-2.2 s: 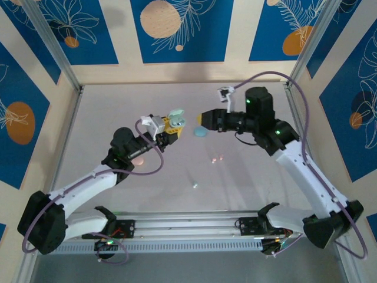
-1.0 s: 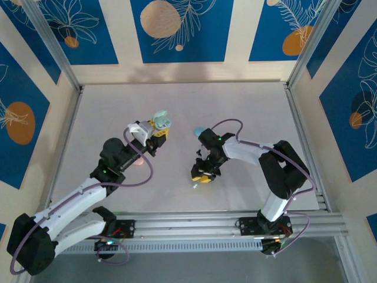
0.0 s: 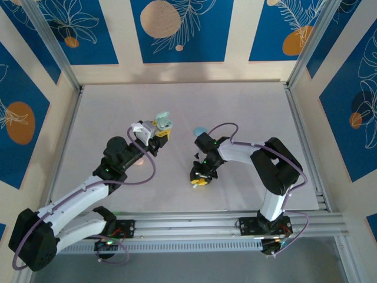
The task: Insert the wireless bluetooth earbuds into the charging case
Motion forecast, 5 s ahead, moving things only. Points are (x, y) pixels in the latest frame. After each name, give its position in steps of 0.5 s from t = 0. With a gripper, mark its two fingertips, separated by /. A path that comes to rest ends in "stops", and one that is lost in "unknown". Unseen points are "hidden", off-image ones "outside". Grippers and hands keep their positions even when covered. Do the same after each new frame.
mint green charging case: (163, 121) (164, 121) (164, 121) (164, 122) (165, 122) (166, 122) (166, 122) (166, 123) (169, 124) (175, 126) (183, 130)
mint green earbud: (195, 185) (194, 186) (192, 184) (193, 180) (199, 175) (198, 175) (196, 175) (197, 169) (199, 154) (203, 141) (197, 134)
robot's left gripper: (163, 124)/(168, 129) (163, 124)/(169, 129) (163, 124)/(169, 129) (163, 124)/(169, 129) (165, 125)/(170, 130) (165, 125)/(170, 130) (165, 125)/(170, 130) (165, 125)/(170, 130) (168, 125)/(173, 130) (174, 129)/(179, 134) (182, 132)/(186, 138)
robot's right gripper: (192, 183)/(198, 184) (192, 183)/(196, 184) (190, 182)/(193, 183) (192, 177)/(196, 177) (199, 170)/(203, 171) (197, 173)/(201, 174) (194, 173)/(199, 174) (194, 171)/(198, 171) (201, 151)/(204, 152) (203, 139)/(206, 139) (197, 132)/(200, 132)

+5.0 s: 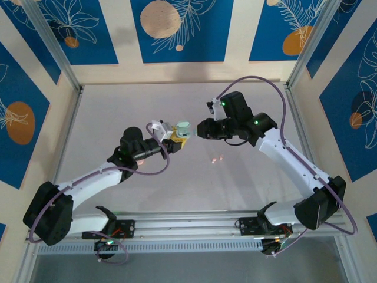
mint green earbud: (197, 134) (190, 133) (187, 133) (187, 133) hidden hidden hidden (187, 133) hidden hidden hidden
robot's right gripper: (197, 132)/(201, 132) (190, 131)/(193, 130) (188, 132)/(191, 131) (188, 132)/(192, 131) (185, 134)/(190, 132) (185, 132)/(191, 130) (190, 131)/(198, 128) (194, 115)/(202, 117) (188, 124)/(195, 127) (187, 126)/(190, 131) (186, 128)/(187, 131)

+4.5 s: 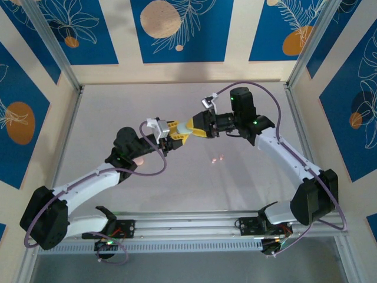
mint green charging case: (184, 129) (184, 129) (185, 134) (186, 140) (181, 137) stops
pink charging case: (137, 160) (137, 160) (137, 160) (137, 160) (137, 160) (140, 161) (145, 161) (151, 162) (155, 162) (158, 162) (161, 162)
robot's left gripper: (184, 127)/(187, 134) (184, 126)/(188, 135) (175, 120)/(187, 135) (145, 125)/(162, 129) (127, 143)/(143, 138) (123, 152)/(138, 144) (128, 158)/(141, 151) (137, 158)/(147, 155) (155, 160)/(164, 157) (131, 151)/(141, 145) (127, 150)/(137, 144)
robot's right gripper: (187, 126)/(190, 131) (186, 128)/(187, 131) (193, 122)/(195, 126) (181, 136)/(184, 139) (176, 132)/(180, 134) (179, 134)/(189, 138) (177, 133)/(187, 135) (180, 138)/(190, 140) (175, 160)/(184, 157) (162, 170)/(170, 161) (157, 170)/(164, 161)

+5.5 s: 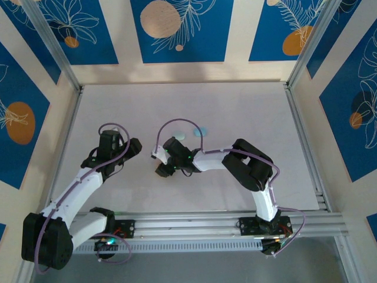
pink charging case: (161, 162) (168, 157) (184, 137) (190, 135) (190, 134) (190, 134) (190, 133) (189, 133) (187, 134) stops
robot's left gripper: (127, 150)/(138, 144) (134, 148)/(145, 143) (167, 136)/(175, 135) (185, 134)/(188, 135) (187, 131)/(188, 130) (188, 129)/(189, 128) (187, 130)/(189, 128) (179, 127)/(185, 131) (181, 130)/(184, 142) (183, 130)/(186, 141) (183, 133)/(185, 143)
robot's right gripper: (157, 170)/(162, 162) (166, 165)/(169, 158) (181, 143)/(184, 135) (183, 141)/(187, 133) (189, 140)/(195, 128) (189, 137)/(194, 128) (190, 137)/(193, 130) (191, 136)/(193, 129) (190, 139)/(190, 133) stops

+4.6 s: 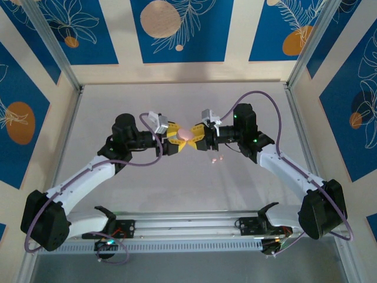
pink charging case: (186, 134) (185, 134) (185, 134) (186, 134) (186, 134) (187, 133) (186, 129) (183, 124) (179, 123) stops
robot's left gripper: (183, 131)/(186, 142) (184, 133)/(185, 143) (184, 133)/(186, 142) (185, 134)/(186, 143) (185, 135)/(186, 142) (186, 136)/(187, 143) (185, 131)/(186, 138) (182, 127)/(184, 133) (178, 125)/(181, 131) stops
robot's right gripper: (188, 141)/(189, 134) (188, 140)/(188, 134) (188, 141)/(188, 134) (188, 141)/(188, 134) (188, 142)/(188, 134) (191, 129)/(193, 121) (191, 124)/(193, 118) (218, 110)/(225, 111) (211, 149)/(218, 152) (209, 156)/(218, 159) (209, 157)/(218, 160)

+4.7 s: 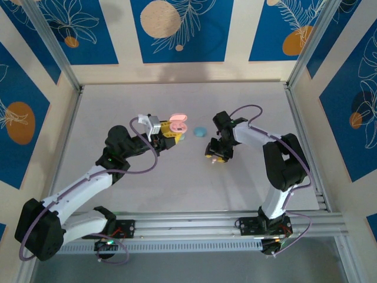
pink earbud: (214, 160) (214, 160) (214, 160) (214, 160) (214, 160) (214, 160) (214, 160) (214, 160) (204, 140) (202, 128) (196, 122)
robot's right gripper: (209, 156)/(218, 159) (208, 158)/(217, 161) (207, 158)/(216, 161) (209, 157)/(216, 158) (209, 156)/(215, 156) (209, 157)/(215, 157) (210, 158)/(215, 158) (212, 158)/(215, 158) (202, 138)/(204, 139) (201, 121)/(201, 123) (197, 114)/(197, 116)

